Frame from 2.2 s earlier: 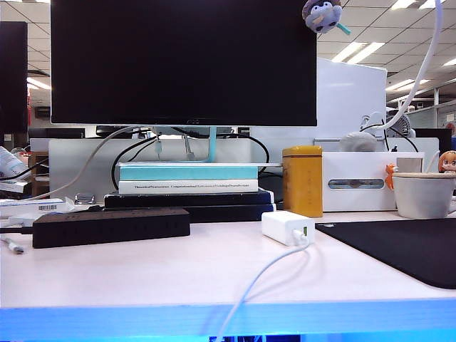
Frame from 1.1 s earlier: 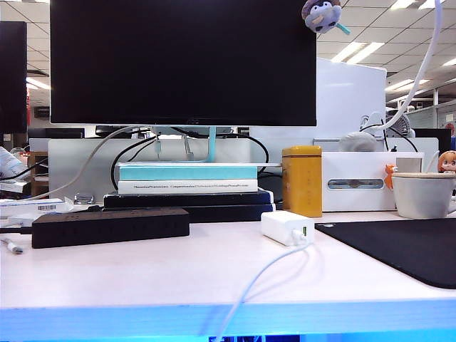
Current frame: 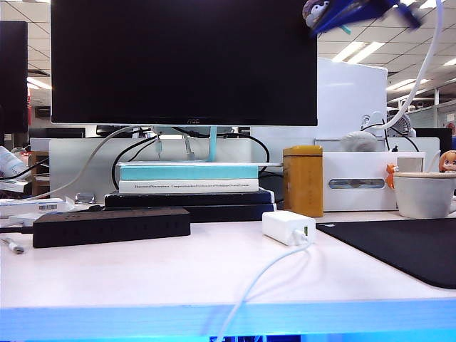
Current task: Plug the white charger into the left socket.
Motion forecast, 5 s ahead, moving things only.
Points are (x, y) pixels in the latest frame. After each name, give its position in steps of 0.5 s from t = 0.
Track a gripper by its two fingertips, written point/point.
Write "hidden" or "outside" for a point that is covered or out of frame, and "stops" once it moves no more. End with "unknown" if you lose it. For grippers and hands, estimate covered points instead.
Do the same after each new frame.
white charger: (288, 228) (288, 228) (288, 228) (288, 228) (288, 228) (290, 227) (272, 183) (212, 81) (168, 18) (165, 3) hidden
robot's right gripper: (319, 34)/(321, 36) (303, 161)/(306, 162) (267, 196)/(320, 210) (260, 207)/(311, 214) (260, 229)/(311, 231) (277, 240)/(307, 237) (270, 201)/(297, 202) (186, 50)/(201, 75) outside/(164, 15) outside outside

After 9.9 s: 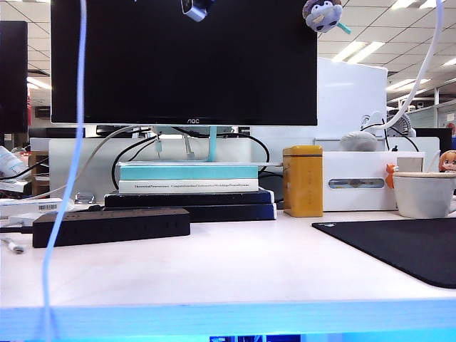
white charger: hidden hidden (148, 2) (150, 45) (147, 95) (152, 132) (148, 156) (141, 165) (148, 170) (145, 173) (141, 176)
robot's left gripper: outside outside (144, 8)/(155, 5) (161, 61)/(167, 54) (150, 114)/(154, 106) (158, 137)/(162, 130) (153, 174)/(158, 170) (138, 172)/(141, 170) (152, 184)/(156, 184) (150, 185)/(156, 182) (144, 198)/(150, 196)

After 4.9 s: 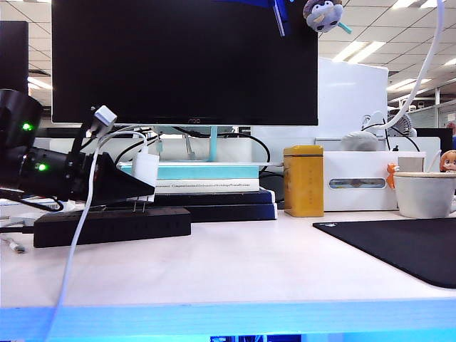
white charger: (143, 177) (134, 173) (141, 180) (140, 182) (133, 185) stops
robot's left gripper: (146, 197)/(152, 194) (137, 187)/(146, 187) (144, 192)/(151, 193) (143, 200)/(148, 202) (133, 207)/(137, 212) (132, 206)/(137, 209) (136, 207)/(141, 210) (129, 208)/(142, 211) (117, 199)/(134, 196) (104, 178)/(122, 174) (54, 188)/(83, 200)

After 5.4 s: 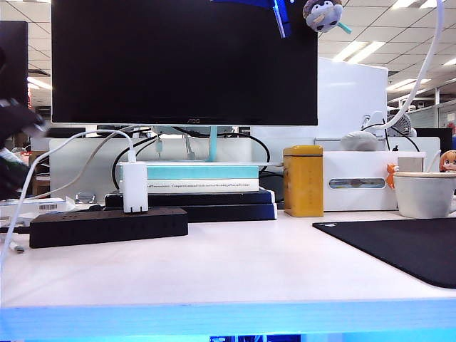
robot's left gripper: outside/(14, 198) (63, 79)/(98, 88) (122, 74)/(123, 73) (140, 133)/(141, 133) (139, 150)/(140, 150) (137, 151)/(138, 151) (142, 150)/(143, 150) (144, 157)/(145, 157) (143, 160)/(144, 161) (144, 168)/(145, 168) (134, 171)/(135, 172)
robot's right gripper: outside/(215, 1) outside outside outside (234, 46)/(235, 48) (247, 66)/(249, 70) (245, 64)/(247, 68) (245, 64)/(247, 68) (244, 64)/(246, 68) (238, 63)/(241, 67) (237, 63)/(240, 67)

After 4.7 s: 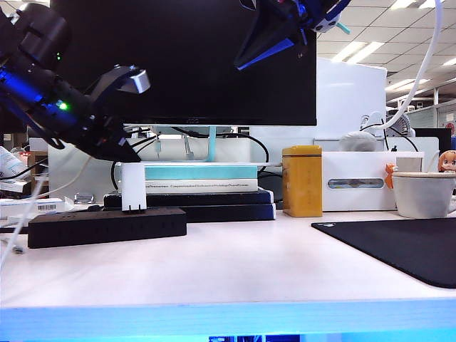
robot's left gripper: (136, 170)/(137, 170) (136, 173)/(137, 173) (142, 177)/(143, 177) (133, 174)/(134, 175) (134, 175)/(135, 176) (134, 178)/(135, 178) (118, 164)/(119, 165) (101, 18)/(103, 18) outside outside outside
robot's right gripper: (237, 63)/(240, 67) (237, 63)/(240, 66) (236, 62)/(239, 66) (237, 62)/(239, 66) (237, 62)/(239, 66) (237, 63)/(240, 66) (237, 62)/(240, 66) (235, 22)/(237, 26) outside outside (385, 30)/(389, 31)

